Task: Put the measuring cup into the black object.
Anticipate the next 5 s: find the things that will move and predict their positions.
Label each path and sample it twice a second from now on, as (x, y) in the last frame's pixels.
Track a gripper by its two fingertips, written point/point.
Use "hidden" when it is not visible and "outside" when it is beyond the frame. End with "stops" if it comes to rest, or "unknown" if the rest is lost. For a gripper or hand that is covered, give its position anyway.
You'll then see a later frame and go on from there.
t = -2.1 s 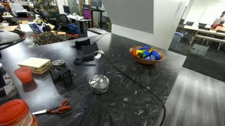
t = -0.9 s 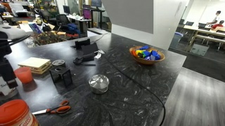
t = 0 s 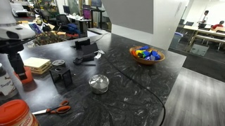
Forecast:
black rectangular holder: (61, 75) (61, 75) (61, 75) (61, 75) (61, 75) (61, 75) (61, 75) (63, 75) (64, 75) (65, 75) (67, 75)
robot gripper: (23, 79)/(24, 72) (29, 74)/(29, 67) (35, 73)/(37, 66) (35, 73)/(38, 66) (36, 74)/(42, 67) (38, 75)/(47, 68) (39, 76)/(48, 68) (46, 80)/(57, 72) (47, 80)/(59, 73) (48, 81)/(61, 74) (49, 81)/(62, 75)

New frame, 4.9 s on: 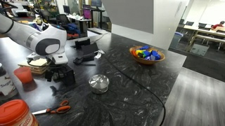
black measuring cup: (63, 76) (63, 76) (63, 76) (63, 76) (59, 69) (53, 57) (54, 50) (57, 48) (58, 47) (69, 44) (71, 47)
robot gripper: (49, 81)/(62, 75) (53, 81)/(62, 75) (56, 81)/(59, 77) (55, 80)/(57, 78) (50, 73)/(52, 72) (43, 61)/(45, 59) (42, 53)/(44, 51) (44, 48)/(46, 47) (46, 47)/(48, 45) (60, 40)/(62, 38) (64, 42)/(66, 41)

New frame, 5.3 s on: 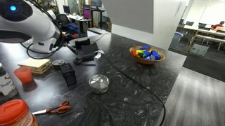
black measuring cup: (71, 49) (71, 49) (69, 50) (67, 52) (65, 51) (65, 52) (63, 55) (63, 58) (65, 60) (66, 61) (66, 62)
robot gripper: (66, 44)/(68, 42) (66, 44)/(68, 42) (66, 43)/(68, 41) (64, 44)/(67, 43) (63, 43)/(66, 42) (64, 44)/(67, 43) (63, 48)/(66, 47) (63, 51)/(67, 50) (64, 53)/(68, 51) (65, 54)/(69, 53) (66, 55)/(69, 54)

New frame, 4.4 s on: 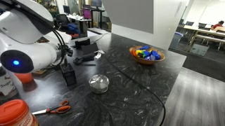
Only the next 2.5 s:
black measuring cup: (66, 61) (66, 62) (67, 64) (67, 65) (67, 67) (68, 68)
robot gripper: (65, 54)/(69, 53) (66, 55)/(69, 54) (66, 56)/(70, 55) (66, 57)/(72, 58) (64, 58)/(77, 61) (63, 57)/(80, 62)

